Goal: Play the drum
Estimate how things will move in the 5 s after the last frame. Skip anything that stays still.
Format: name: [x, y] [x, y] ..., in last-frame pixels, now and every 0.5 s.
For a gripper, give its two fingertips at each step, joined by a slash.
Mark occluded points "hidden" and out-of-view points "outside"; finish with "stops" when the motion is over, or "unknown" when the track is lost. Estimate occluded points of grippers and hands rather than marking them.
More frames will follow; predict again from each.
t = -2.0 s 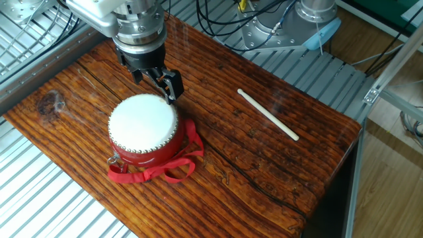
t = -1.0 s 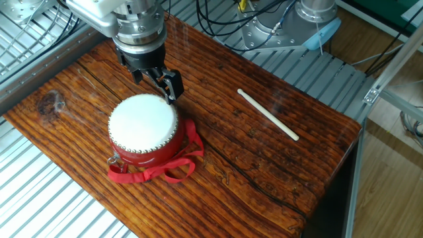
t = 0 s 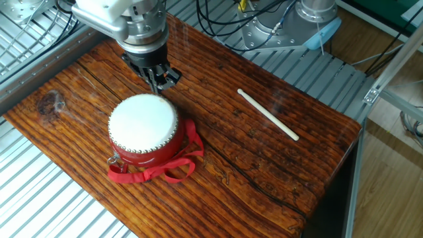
gripper: [157, 88]/[157, 88] [156, 85]/[156, 85] [157, 85]/[156, 84] [159, 87]/[159, 87] [159, 87]/[158, 87] [158, 88]/[157, 88] [155, 89]/[154, 89] [155, 93]/[154, 93] [155, 95]/[155, 95] [170, 102]/[169, 102] [211, 107]/[211, 107]

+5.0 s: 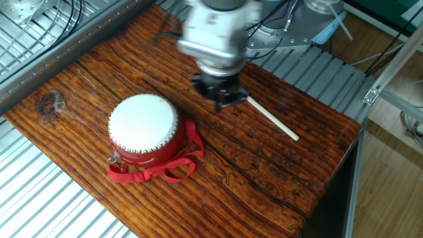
gripper: [217, 107]/[216, 107] [236, 104]/[235, 104] [239, 105]/[239, 105] [240, 103]/[240, 103] [272, 111]/[272, 111] [283, 115]/[282, 115] [276, 110]/[267, 114] [280, 105]/[270, 111] [286, 108]/[273, 118] [286, 112]/[275, 121] [286, 113]/[275, 122]

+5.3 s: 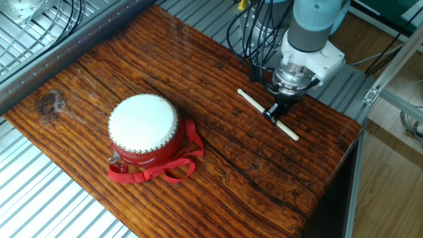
wooden drumstick: [268, 114] [268, 114] [268, 114] [268, 114] [269, 112] [269, 108] [261, 99] [242, 90] [235, 93] [239, 97] [222, 105]
gripper: [286, 113]/[276, 122] [286, 113]/[276, 122] [285, 114]/[275, 122] [284, 116]/[276, 123] [281, 119]/[279, 121] [281, 116]/[281, 116] [276, 107]/[276, 108] [252, 92]/[252, 92] [246, 101]/[246, 101] [252, 104]/[252, 104] [237, 108]/[237, 109]

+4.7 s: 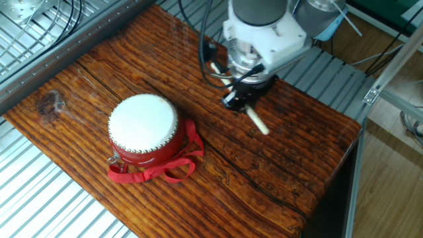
wooden drumstick: [239, 99] [211, 110] [200, 112] [200, 119] [179, 128] [162, 141] [151, 169] [150, 171] [151, 167] [150, 170] [151, 173]
gripper: [250, 106]/[250, 106] [223, 114]/[222, 115] [209, 120]/[209, 120] [210, 129]/[210, 129] [192, 137]/[192, 137] [167, 148]/[167, 148] [156, 180]/[156, 180] [152, 174]/[152, 174] [161, 152]/[161, 152] [153, 179]/[153, 179] [154, 187]/[154, 187]

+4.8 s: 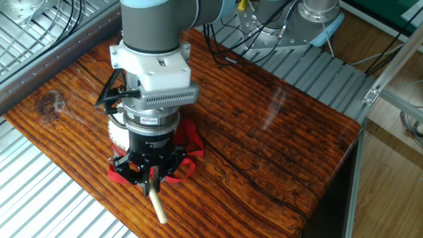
wooden drumstick: [148, 180] [155, 163] [155, 150] [157, 150] [161, 166] [154, 152] [147, 137] [144, 124] [149, 120] stops
gripper: [153, 188]/[152, 189] [159, 175]/[158, 175] [162, 156]/[162, 156] [161, 153]/[160, 153] [168, 172]/[167, 172] [166, 171]/[166, 171] [154, 149]/[154, 149] [146, 134]/[146, 134] [158, 127]/[158, 127] [166, 123]/[165, 124] [165, 122]/[165, 122]

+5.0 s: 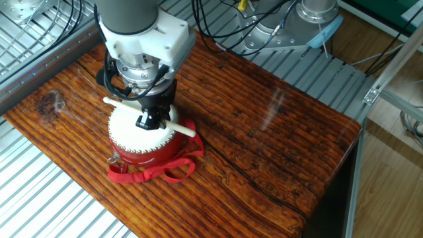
wooden drumstick: [149, 117] [147, 119] [145, 118] [143, 119] [140, 120] stops
gripper: [165, 121]/[165, 122] [165, 119]/[160, 127] [163, 119]/[158, 127] [156, 115]/[151, 122] [158, 113]/[148, 127] [157, 114]/[147, 130] [162, 118]/[161, 119] [157, 104]/[157, 104] [160, 107]/[160, 107] [164, 109]/[164, 109] [170, 113]/[170, 113]

